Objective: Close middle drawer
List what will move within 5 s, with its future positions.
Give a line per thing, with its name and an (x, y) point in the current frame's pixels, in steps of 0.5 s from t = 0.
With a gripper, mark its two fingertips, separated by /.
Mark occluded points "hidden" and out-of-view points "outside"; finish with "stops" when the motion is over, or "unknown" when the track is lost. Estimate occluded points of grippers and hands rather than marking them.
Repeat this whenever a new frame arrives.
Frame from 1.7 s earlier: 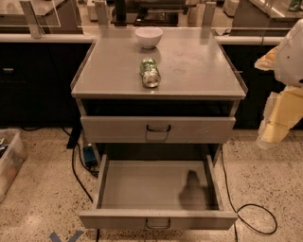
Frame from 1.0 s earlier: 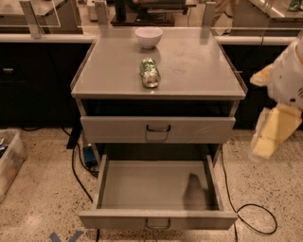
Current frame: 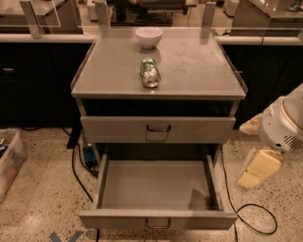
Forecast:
robot gripper: (240, 129)/(242, 186) (236, 144)/(238, 168) (235, 152)/(236, 158) (223, 178)/(225, 183) (212, 194)/(213, 199) (201, 204)/(203, 208) (190, 214)/(192, 218) (187, 229)/(188, 234) (188, 237)/(189, 240) (189, 238)/(190, 240) (189, 233)/(191, 235)

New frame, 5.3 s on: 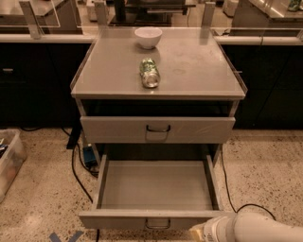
grey drawer with black handle: (157, 189) (157, 189) (157, 189) (157, 180) (157, 175) (157, 173) (157, 171) (157, 171) (157, 169) (157, 165) (157, 162)
robot gripper: (190, 229)/(191, 232) (184, 223)/(185, 227) (180, 217)/(181, 220) (179, 212)/(180, 215) (179, 208)/(180, 211) (180, 204)/(181, 207) (180, 200)/(181, 203) (180, 198)/(181, 201) (179, 194)/(180, 197) (178, 189)/(179, 192) (177, 184)/(178, 187)

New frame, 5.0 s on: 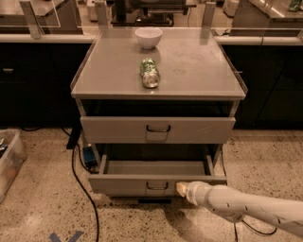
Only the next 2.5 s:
grey drawer with black handle: (157, 162) (157, 156) (157, 153) (157, 151) (157, 150) (157, 146)
robot gripper: (177, 184)/(178, 187) (178, 175)/(178, 179) (179, 171)/(180, 175) (181, 169)/(181, 173) (181, 169)/(182, 172) (180, 163)/(180, 166)

